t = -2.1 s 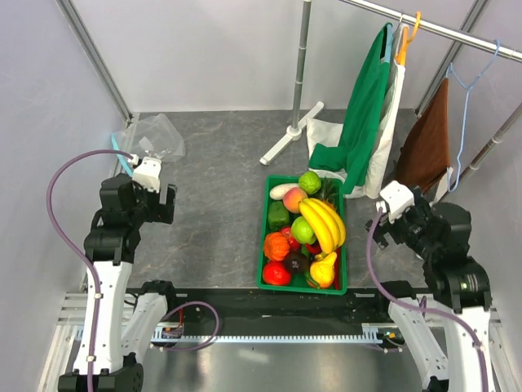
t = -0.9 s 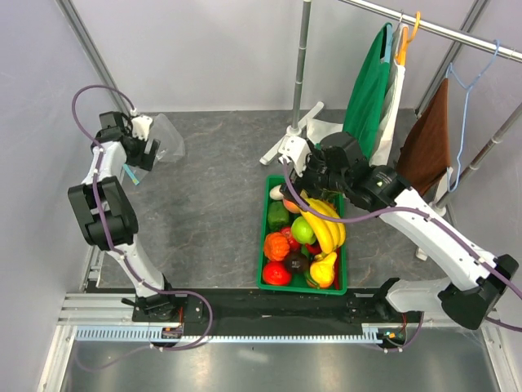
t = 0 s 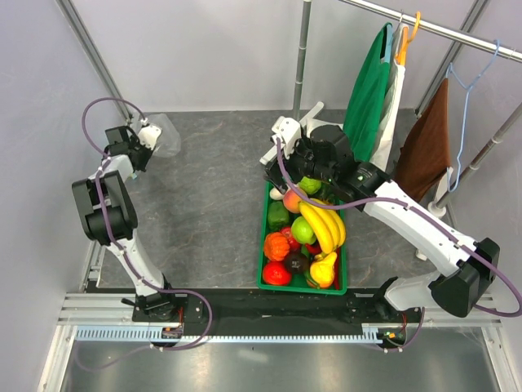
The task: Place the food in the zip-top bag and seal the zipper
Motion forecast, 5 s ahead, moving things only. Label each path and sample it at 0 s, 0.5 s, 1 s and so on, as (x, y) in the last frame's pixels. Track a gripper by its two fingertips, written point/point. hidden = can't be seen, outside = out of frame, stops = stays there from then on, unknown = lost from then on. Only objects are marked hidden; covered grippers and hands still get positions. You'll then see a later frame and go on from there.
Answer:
clear zip-top bag with blue zipper: (156, 141) (182, 144) (203, 151) (215, 158) (203, 158) (213, 147) (207, 157) (208, 165) (210, 167) (209, 168) (198, 174)
robot's left gripper: (145, 160)/(145, 160) (150, 145)/(150, 145) (175, 156)/(175, 156) (184, 162)/(184, 162) (192, 174)/(192, 174) (155, 166)/(175, 178) (171, 187)/(183, 204) (177, 189)/(188, 206) (188, 191)/(196, 207) (197, 192)/(202, 202) (193, 191)/(193, 191)
robot's right gripper: (265, 176)/(282, 150) (264, 176)/(280, 148) (229, 190)/(236, 155) (205, 189)/(209, 156) (215, 141)/(215, 141) (232, 123)/(232, 123) (230, 128)/(230, 128) (226, 131)/(226, 131) (225, 134)/(225, 134) (222, 136)/(222, 136) (203, 147)/(211, 143)

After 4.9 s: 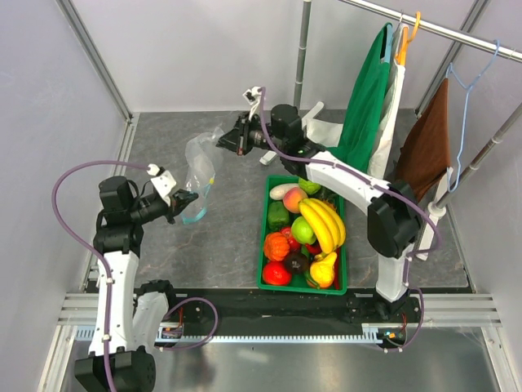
clear zip-top bag with blue zipper: (201, 173) (183, 176) (155, 173) (191, 190) (201, 191) (205, 198) (210, 211) (212, 207) stops
robot's left gripper: (197, 194)/(197, 194) (166, 183)/(166, 183) (151, 180)/(151, 180) (199, 189)/(199, 189) (205, 184)/(205, 184) (161, 170)/(161, 170) (181, 208)/(181, 208) (195, 201)/(195, 201) (199, 202)/(199, 202) stops
robot's right gripper: (214, 144)/(214, 144) (208, 161)/(225, 154) (213, 172)/(226, 166) (213, 196)/(226, 191) (219, 192)/(221, 191) (227, 187)/(227, 187) (240, 207)/(240, 207) (247, 192)/(262, 180) (276, 234)/(284, 205) (274, 255)/(274, 226) (276, 262)/(273, 234)

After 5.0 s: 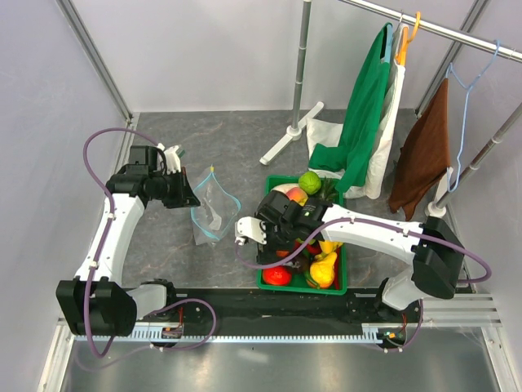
small orange pumpkin: (277, 247) (276, 244) (239, 211) (217, 211) (214, 215) stops
robot's right gripper: (276, 262)/(273, 234) (273, 258)/(271, 232) (243, 227)/(244, 197) (214, 221)/(217, 194) (220, 223)/(224, 192) (292, 267)/(282, 236) (300, 278)/(287, 249) (297, 274)/(286, 248) (290, 269)/(283, 250) (224, 217)/(225, 196) (215, 204)/(219, 186)

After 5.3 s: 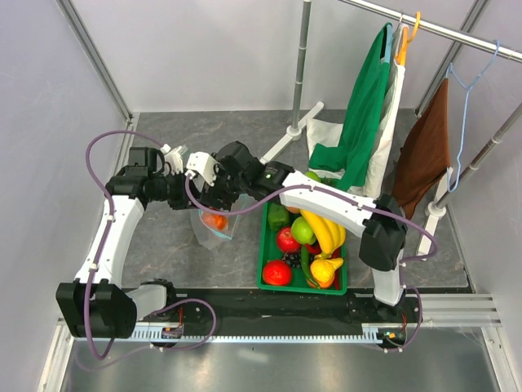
clear zip-top bag with blue zipper: (218, 212) (219, 211) (219, 212) (213, 209) (208, 206) stops
small orange pumpkin: (214, 219) (215, 220) (216, 223) (211, 225) (206, 227) stops
dark purple round fruit: hidden (217, 199) (217, 202) (213, 206) (208, 211) stops
robot's left gripper: (209, 204)/(209, 204) (209, 204)/(209, 204) (208, 204)/(208, 204) (180, 179)/(180, 179) (191, 196)/(191, 196) (196, 196)/(196, 196) stops
robot's right gripper: (212, 204)/(220, 178) (236, 193)/(252, 172) (242, 204)/(243, 203) (226, 183)/(226, 183) (232, 194)/(244, 183) (272, 228)/(274, 199) (309, 271)/(294, 243) (330, 286)/(311, 258) (332, 288)/(314, 262) (327, 282)/(317, 266) (299, 270)/(289, 249)

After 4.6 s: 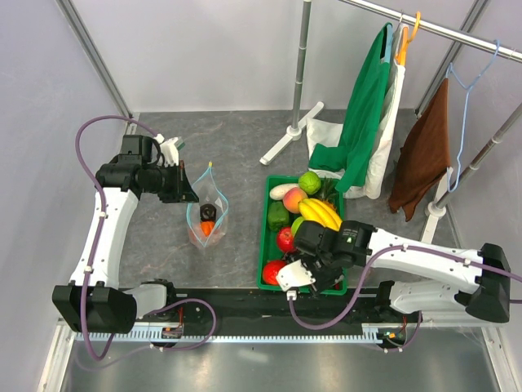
yellow pear: hidden (249, 216) (217, 193) (217, 219) (217, 229) stops
bunch of yellow bananas: (324, 225) (324, 225) (324, 225) (324, 225) (324, 225) (324, 225) (324, 225) (323, 226) (327, 228) (318, 213) (276, 167)
robot's right gripper: (325, 280)/(314, 263) (273, 258)/(267, 235) (203, 186)/(213, 171) (198, 197)/(213, 175) (270, 203)/(289, 177) (303, 217)/(315, 205) (301, 219)/(313, 211) (302, 222)/(313, 213) (307, 222)/(315, 216) (306, 210)/(314, 203) (267, 165)/(274, 156)

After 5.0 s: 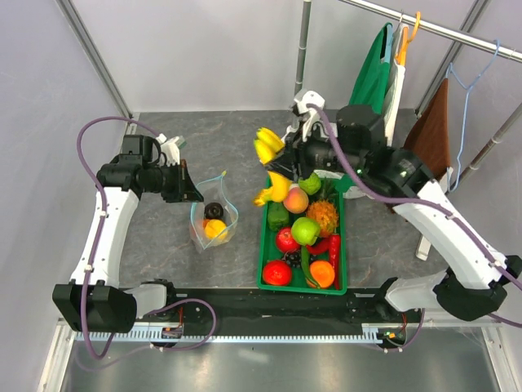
clear zip-top bag with blue zipper: (214, 214) (214, 215) (215, 215) (222, 209) (220, 212) (221, 212) (219, 210) (207, 204) (218, 202) (202, 207) (218, 206)
small orange pumpkin: (204, 228) (204, 228) (204, 228) (211, 233) (210, 231) (210, 231) (206, 231) (194, 231) hidden (187, 238) (208, 230)
yellow pear: (216, 229) (217, 230) (217, 230) hidden hidden (227, 234) (225, 234) (214, 230) (233, 220) (215, 232) (228, 228)
bunch of yellow bananas: (273, 165) (204, 174) (211, 187) (214, 197) (222, 209) (223, 209) (219, 208) (207, 199) (217, 198) (201, 207) (217, 200)
robot's left gripper: (203, 199)/(203, 199) (205, 198)/(205, 198) (207, 198)/(207, 198) (211, 197)/(211, 197) (206, 195)/(206, 195) (206, 196)/(206, 196) (203, 195)/(203, 195) (196, 192)/(196, 192) (201, 194)/(201, 194) (216, 191)/(216, 191) (210, 198)/(210, 198)
robot's right gripper: (266, 165)/(273, 156) (203, 194)/(206, 180) (211, 210)/(212, 197) (214, 219)/(213, 208) (214, 219)/(220, 183) (240, 207)/(254, 190) (242, 200)/(242, 200) (225, 194)/(225, 194) (225, 186)/(225, 186) (215, 188)/(215, 188) (236, 193)/(236, 193)

